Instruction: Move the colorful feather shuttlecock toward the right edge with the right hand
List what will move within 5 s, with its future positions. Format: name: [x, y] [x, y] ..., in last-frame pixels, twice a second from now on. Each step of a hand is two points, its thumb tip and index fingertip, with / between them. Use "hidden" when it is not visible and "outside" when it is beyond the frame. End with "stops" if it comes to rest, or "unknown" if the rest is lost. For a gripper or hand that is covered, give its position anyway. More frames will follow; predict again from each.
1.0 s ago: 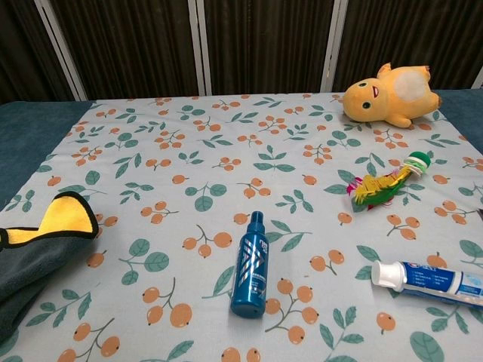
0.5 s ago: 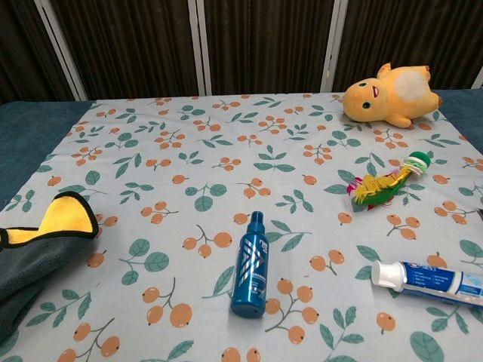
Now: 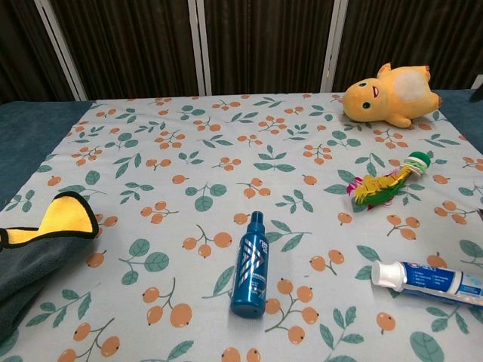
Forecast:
colorful feather shuttlecock: [387, 183] [387, 183] [387, 183] [387, 183] [386, 180] [385, 163] [399, 137] [425, 122] [443, 135] [458, 156] [465, 161]
right five-fingered robot hand: [481, 140]/[470, 101] [388, 176]/[372, 145] [363, 189]/[358, 170] [366, 189]/[369, 177] [365, 185]/[371, 179] [374, 154]/[379, 148] [400, 112]/[406, 104] [440, 90]/[443, 77] [469, 93]/[467, 78] outside outside

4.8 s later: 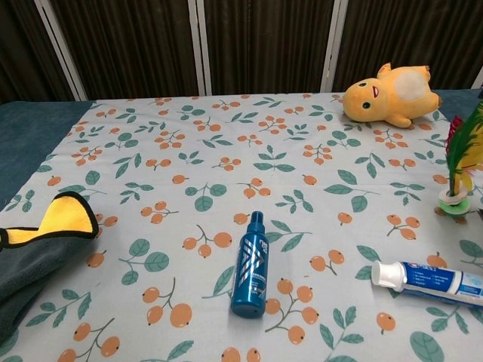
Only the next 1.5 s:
colorful feather shuttlecock: [466, 156] [465, 168] [474, 201] [473, 198]

